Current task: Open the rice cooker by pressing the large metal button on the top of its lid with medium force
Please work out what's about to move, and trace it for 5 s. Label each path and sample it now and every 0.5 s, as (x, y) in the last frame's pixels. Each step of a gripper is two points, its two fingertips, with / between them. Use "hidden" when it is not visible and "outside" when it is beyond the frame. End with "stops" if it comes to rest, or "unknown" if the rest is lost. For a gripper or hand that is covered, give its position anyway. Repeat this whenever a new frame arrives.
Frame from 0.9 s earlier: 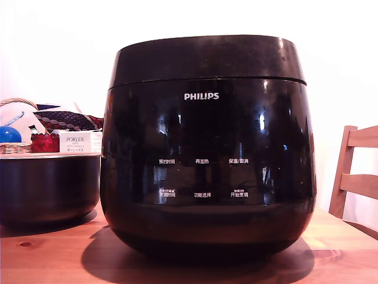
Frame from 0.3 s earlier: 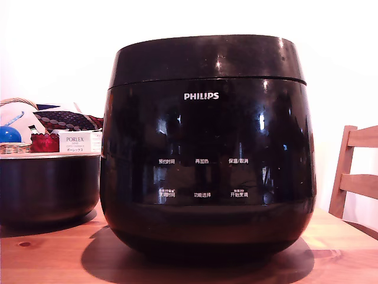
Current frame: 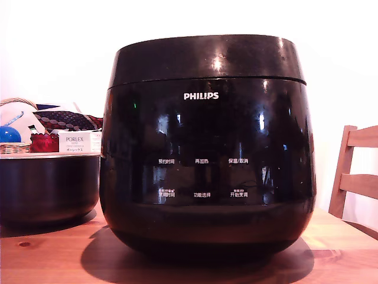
black robot gripper: outside outside outside outside outside (200, 20)/(197, 22) (205, 31)/(201, 34) (209, 38)/(205, 40) (209, 40)/(206, 42) (211, 42)/(207, 44) (213, 44)/(209, 47)

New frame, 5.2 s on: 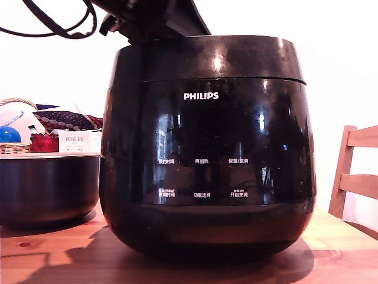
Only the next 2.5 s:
black rice cooker lid: (207, 60) (206, 47) (206, 38) stops
black robot gripper: (213, 45)/(210, 47) (221, 10)/(217, 13) outside outside outside outside

